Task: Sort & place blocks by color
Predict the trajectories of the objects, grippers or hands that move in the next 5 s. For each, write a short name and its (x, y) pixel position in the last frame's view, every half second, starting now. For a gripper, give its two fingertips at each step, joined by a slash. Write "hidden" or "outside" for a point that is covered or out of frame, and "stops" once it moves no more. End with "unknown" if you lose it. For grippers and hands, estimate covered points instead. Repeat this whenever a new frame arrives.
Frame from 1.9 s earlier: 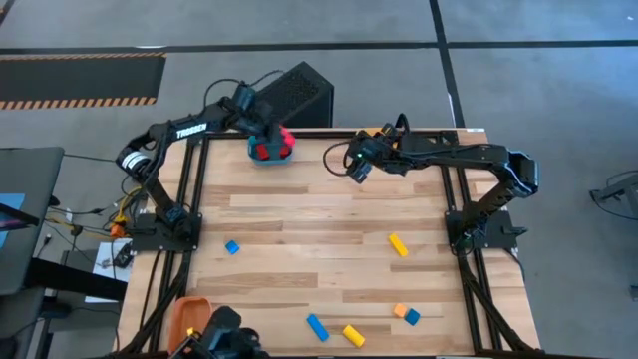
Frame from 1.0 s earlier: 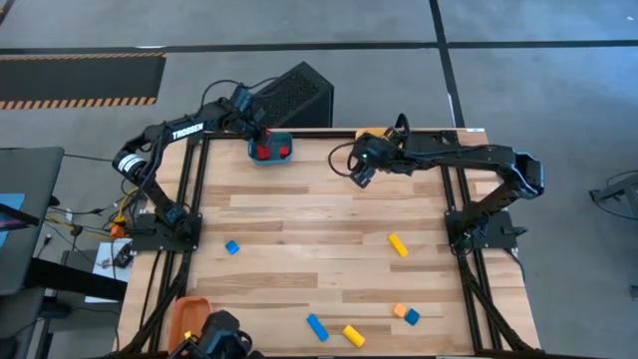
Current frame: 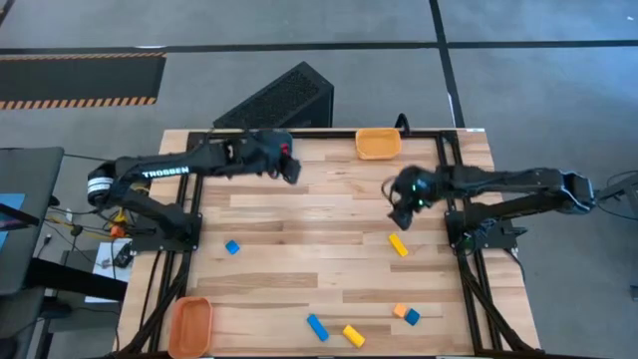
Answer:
yellow rectangular block: (398, 244) (398, 244) (398, 244) (398, 244) (398, 244) (398, 244) (398, 244) hidden (371, 203) (369, 198) (366, 194)
robot's left gripper: (291, 157)/(298, 161) (298, 195)/(305, 199) (316, 200)/(321, 207) (325, 210)/(328, 218) (320, 213)/(323, 222) (313, 212)/(316, 220) (309, 207)/(313, 215) (319, 190)/(324, 197) (339, 189)/(343, 194) (342, 185)/(349, 190) (344, 179)/(351, 184)
robot's right gripper: (386, 217)/(392, 207) (394, 234)/(401, 224) (384, 237)/(393, 230) (385, 230)/(392, 226) (395, 237)/(405, 231) (395, 252)/(408, 244) (397, 251)/(401, 248) (386, 229)/(389, 224) (370, 204)/(372, 198) (356, 197)/(358, 190) (364, 196)/(367, 190)

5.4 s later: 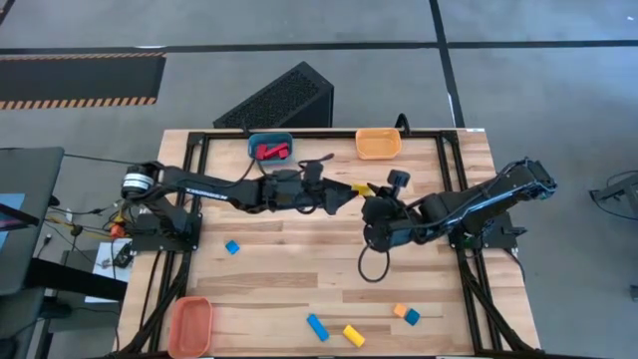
yellow rectangular block: (364, 190) (362, 191) (362, 193) (360, 179) (353, 155) (364, 139) (368, 140) (370, 144) (372, 148) stops
robot's left gripper: (352, 188)/(358, 193) (359, 190)/(363, 193) (359, 194)/(360, 195) (356, 182)/(357, 182) (348, 155)/(349, 155) (358, 141)/(359, 141) (372, 133)/(373, 134) (366, 130)/(372, 134) (368, 134)/(373, 136) (367, 150)/(370, 153) (362, 193)/(364, 197)
robot's right gripper: (365, 192)/(367, 186) (364, 194)/(366, 187) (362, 199)/(366, 191) (383, 209)/(391, 198) (401, 202)/(408, 191) (417, 174)/(425, 166) (421, 161)/(430, 156) (421, 158)/(431, 153) (418, 165)/(427, 159) (403, 205)/(409, 198) (380, 257)/(384, 250)

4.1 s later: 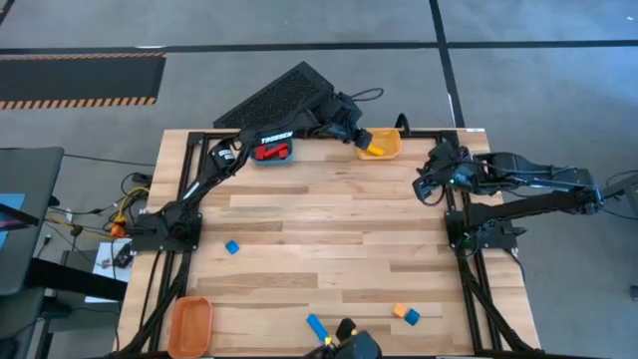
yellow cylinder block: (354, 336) (354, 336) (354, 336) (354, 336) (354, 335) (354, 332) hidden hidden hidden (387, 244) (385, 239)
robot's left gripper: (366, 139)/(371, 141) (364, 156)/(367, 160) (364, 199)/(366, 203) (358, 236)/(358, 241) (320, 237)/(321, 242) (299, 252)/(300, 257) (297, 250)/(298, 256) (296, 231)/(302, 244) (320, 222)/(323, 233) (337, 202)/(340, 212) (346, 202)/(347, 210)
robot's right gripper: (416, 169)/(424, 163) (397, 218)/(403, 211) (376, 266)/(379, 259) (359, 290)/(365, 283) (351, 316)/(357, 306) (351, 342)/(359, 324) (355, 325)/(363, 312) (360, 302)/(365, 295) (383, 257)/(388, 251) (388, 249)/(393, 242) (383, 240)/(388, 232)

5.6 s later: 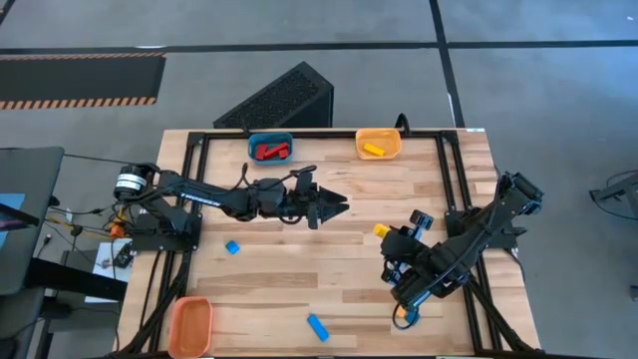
yellow cylinder block: (384, 232) (385, 221) (404, 208) (401, 204) (400, 199) (401, 191) (394, 177) (388, 166) (385, 156) (385, 151) (385, 150)
robot's left gripper: (347, 198)/(349, 205) (346, 197)/(349, 203) (344, 195)/(348, 199) (354, 181)/(360, 184) (390, 188)/(397, 193) (395, 181)/(402, 188) (391, 167)/(397, 172) (386, 151)/(391, 155) (383, 144)/(386, 147) (381, 138)/(386, 143) (383, 139)/(386, 142)
robot's right gripper: (386, 235)/(390, 227) (387, 225)/(391, 217) (403, 211)/(408, 204) (396, 209)/(400, 201) (404, 202)/(406, 194) (397, 200)/(400, 192) (393, 180)/(398, 173) (381, 168)/(385, 161) (381, 161)/(386, 155) (380, 155)/(385, 149) (379, 153)/(384, 147)

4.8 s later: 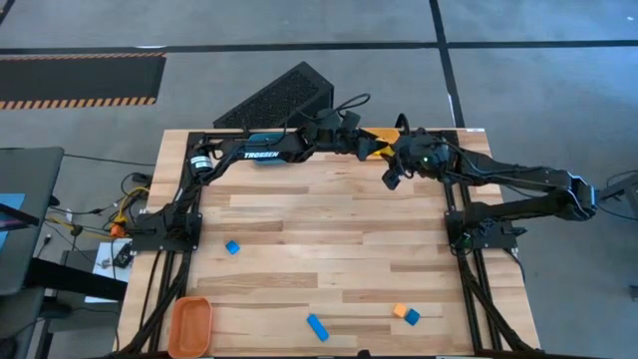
yellow cylinder block: (385, 151) (385, 150) (382, 149) (376, 147) (369, 144) (370, 144) (376, 145) (382, 146) stops
robot's left gripper: (383, 139)/(386, 142) (383, 138)/(386, 141) (379, 132)/(382, 134) (359, 128)/(363, 128) (362, 126)/(368, 128) (367, 135)/(374, 139) (355, 127)/(361, 135) (322, 163)/(327, 173) (297, 209)/(305, 217) (267, 212)/(276, 219) (227, 190)/(238, 198)
robot's right gripper: (379, 154)/(384, 148) (379, 154)/(384, 147) (381, 153)/(388, 144) (393, 148)/(403, 143) (391, 156)/(400, 151) (389, 159)/(398, 154) (388, 179)/(396, 173) (384, 229)/(387, 220) (362, 243)/(362, 233) (372, 265)/(374, 260) (404, 296)/(408, 292)

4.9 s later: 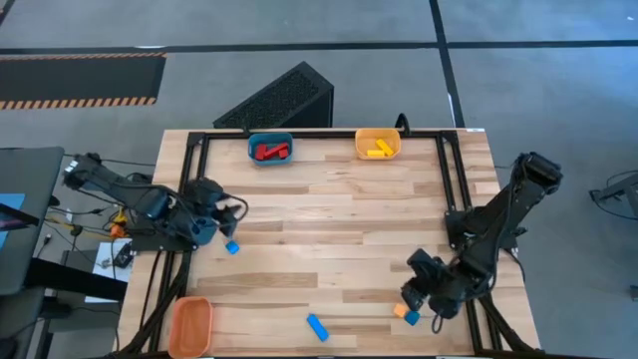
orange cube: (400, 310) (400, 310) (400, 310) hidden hidden hidden (380, 222) (371, 218) (363, 207) (366, 194) (367, 172)
robot's left gripper: (231, 196)/(241, 205) (230, 191)/(240, 200) (240, 202)/(249, 213) (263, 216)/(270, 228) (276, 218)/(282, 230) (303, 215)/(307, 226) (344, 220)/(342, 224) (346, 200)/(347, 203) (367, 204)/(366, 204) (373, 189)/(371, 191) (372, 171)/(372, 171)
robot's right gripper: (399, 289)/(403, 285) (409, 317)/(412, 311) (405, 328)/(415, 313) (392, 315)/(401, 298) (395, 312)/(401, 302) (378, 289)/(382, 282) (370, 244)/(374, 237) (375, 220)/(378, 212) (362, 211)/(364, 202) (369, 196)/(370, 187) (367, 181)/(371, 168)

